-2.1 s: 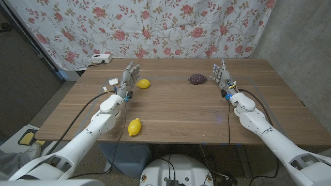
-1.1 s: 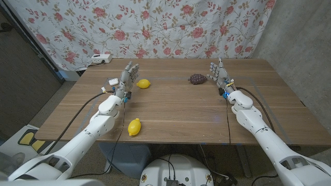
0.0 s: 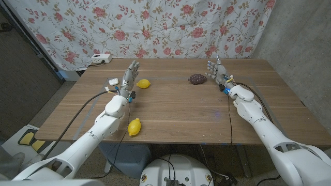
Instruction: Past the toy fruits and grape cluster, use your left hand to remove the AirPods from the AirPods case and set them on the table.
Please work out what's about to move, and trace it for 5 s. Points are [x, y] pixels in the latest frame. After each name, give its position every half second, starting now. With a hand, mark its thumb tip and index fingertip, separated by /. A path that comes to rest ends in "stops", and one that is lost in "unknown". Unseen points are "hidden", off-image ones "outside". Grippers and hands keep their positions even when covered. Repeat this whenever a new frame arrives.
left robot hand: [135, 60]/[138, 63] [134, 61]/[136, 63] [132, 61]/[133, 63] [128, 61]/[129, 63] [126, 62]/[124, 64] [124, 62]/[117, 63] [122, 63]/[111, 63] [120, 63]/[108, 64] [119, 64]/[105, 63] [117, 64]/[101, 63] [116, 64]/[95, 63]

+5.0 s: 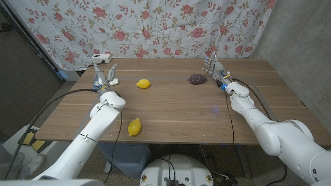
left robot hand: [116, 64]/[95, 63] [117, 66]/[95, 63] [117, 66]/[94, 62] [115, 68]/[93, 62] [114, 71]/[91, 61] [113, 72]/[91, 62] [113, 72]/[91, 62] stops

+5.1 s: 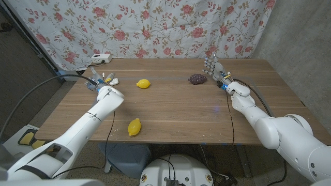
left robot hand: [114, 74]/[92, 68] [113, 75]/[92, 69] [113, 76]/[92, 70] [114, 76]/[92, 71] [115, 78]/[94, 72] [116, 79]/[95, 73] [116, 80]/[97, 74] [117, 81]/[98, 74] stops

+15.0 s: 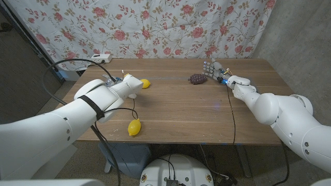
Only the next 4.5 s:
white AirPods case: hidden hidden hidden hidden hidden hidden [115, 74] [116, 68] [120, 62] [125, 57]
left robot hand: [117, 83]/[102, 75] [117, 83]/[102, 75] [117, 83]/[102, 75] [118, 82]/[101, 75] [118, 82]/[101, 74] [119, 80]/[102, 72] [119, 74]/[101, 67] [120, 69]/[102, 61] [123, 63]/[107, 55] [128, 58]/[113, 50]
right robot hand: [213, 59]/[204, 63] [213, 58]/[204, 62] [212, 58]/[203, 62] [212, 58]/[203, 61] [212, 57]/[202, 61] [211, 57]/[202, 60] [209, 55]/[201, 58] [208, 52]/[200, 57] stops

